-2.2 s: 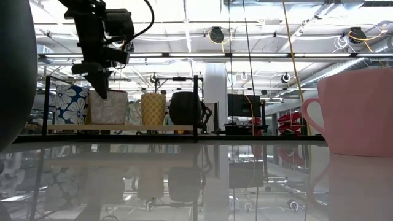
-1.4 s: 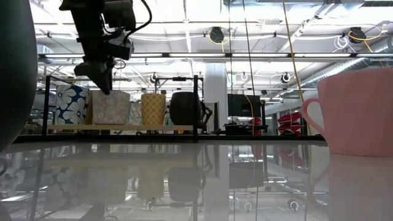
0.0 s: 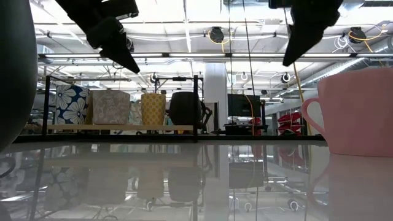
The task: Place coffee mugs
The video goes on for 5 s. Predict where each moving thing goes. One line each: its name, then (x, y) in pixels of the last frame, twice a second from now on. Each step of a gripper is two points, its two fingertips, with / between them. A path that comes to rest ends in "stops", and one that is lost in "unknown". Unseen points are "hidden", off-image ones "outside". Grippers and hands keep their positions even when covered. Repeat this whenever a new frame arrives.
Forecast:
pink mug: (357, 113) (357, 113) (360, 112) (360, 112) (361, 112) (361, 112) (350, 107) (322, 93) (294, 79) (255, 61) (221, 54)
robot's left gripper: (139, 70)/(139, 72) (138, 71)/(139, 72) (138, 71)/(139, 72) (138, 71)/(139, 72) (138, 71)/(139, 72) (138, 71)/(139, 72) (138, 71)/(139, 72) (138, 71)/(139, 72) (140, 70)/(141, 70) (159, 31)/(158, 27) outside
robot's right gripper: (283, 62)/(282, 66) (316, 90)/(313, 90) (329, 86)/(326, 88) (336, 72)/(333, 79) (348, 88)/(341, 93) (334, 83)/(333, 84) (317, 74)/(313, 79) (351, 99)/(343, 103) (314, 80)/(314, 81) (251, 57)/(251, 57) (234, 51)/(234, 51)

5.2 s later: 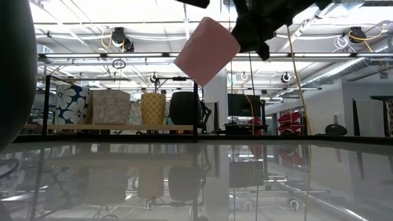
pink mug: (207, 52) (190, 75) (183, 89) (192, 107) (195, 111) (183, 106) (168, 100) (157, 96) (158, 98) (155, 102) (150, 105)
robot's left gripper: outside/(207, 3) (194, 29)/(190, 39) (178, 54)/(173, 59) (178, 80)/(173, 83) (166, 106)/(160, 110) (181, 118)/(179, 120) (160, 104)/(159, 104) (135, 82)/(134, 83) (144, 89)/(143, 90) (145, 93)/(142, 94) (143, 94)/(140, 95)
robot's right gripper: (218, 53)/(219, 53) (197, 72)/(197, 72) (188, 78)/(189, 78) (194, 82)/(195, 83) (195, 76)/(196, 78) (196, 74)/(197, 76) (233, 49)/(234, 50) (264, 37)/(264, 38) (274, 27)/(274, 29) (272, 26)/(272, 27) (270, 23)/(270, 25)

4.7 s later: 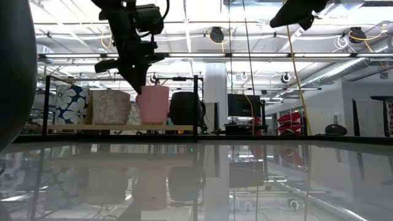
robot's left gripper: (144, 94)/(141, 94) (140, 94)/(137, 95) (141, 91)/(137, 93) (145, 88)/(137, 93) (147, 78)/(144, 81) (80, 48)/(63, 33) outside outside outside outside outside
robot's right gripper: (270, 23)/(270, 25) (270, 23)/(270, 25) (270, 24)/(270, 25) (270, 24)/(270, 25) (270, 24)/(270, 25) (261, 25)/(261, 26) (250, 16)/(250, 18) (249, 16)/(249, 19) (250, 14)/(250, 17) stops

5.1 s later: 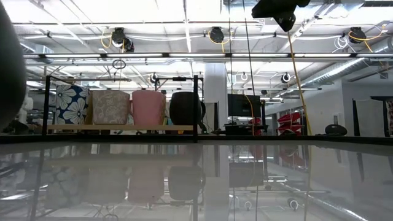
black mug with red interior: (7, 69) (50, 48) (143, 17) (168, 44) (168, 68) (168, 79) (174, 89) (177, 95) (177, 97) (177, 100) (176, 104)
robot's left gripper: outside outside (111, 1)/(107, 2) (156, 49)/(154, 49) (159, 67)/(158, 68) (162, 84)/(161, 84) (168, 93)/(167, 94) (166, 95)/(164, 96) (169, 95)/(165, 96) (173, 93)/(170, 95) (180, 89)/(171, 94)
robot's right gripper: (251, 13)/(251, 15) (251, 13)/(251, 15) (251, 14)/(251, 16) (253, 16)/(252, 18) (258, 24)/(257, 25) (255, 20)/(253, 21) stops

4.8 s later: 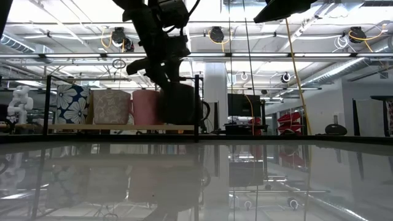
robot's left gripper: (178, 90)/(171, 94) (184, 87)/(174, 93) (182, 70)/(177, 78) (161, 33)/(163, 33) (124, 13)/(124, 11) (103, 23)/(103, 22) (89, 58)/(88, 58) (89, 57)/(89, 57) (92, 60)/(92, 60) (92, 76)/(92, 76) (93, 82)/(93, 82)
robot's right gripper: (255, 20)/(253, 21) (255, 20)/(253, 21) (255, 21)/(254, 22) (247, 7)/(246, 8) outside outside (233, 10)/(233, 10) (251, 34)/(251, 34) (247, 57)/(247, 57) (238, 76)/(238, 76) (273, 79)/(273, 79)

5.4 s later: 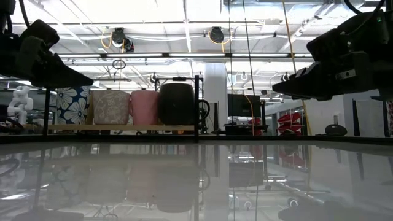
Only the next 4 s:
robot's left gripper: (93, 82)/(93, 82) (95, 75)/(95, 75) (95, 70)/(95, 70) (94, 72)/(94, 72) (94, 70)/(94, 70) (95, 66)/(95, 66) (95, 65)/(95, 65) (93, 71)/(93, 71) (89, 73)/(89, 73)
robot's right gripper: (277, 98)/(277, 98) (275, 88)/(275, 88) (300, 63)/(300, 63) (344, 30)/(344, 30) (364, 1)/(364, 1) (350, 23)/(350, 23) (336, 30)/(336, 30) (322, 52)/(322, 52) (315, 54)/(315, 54)

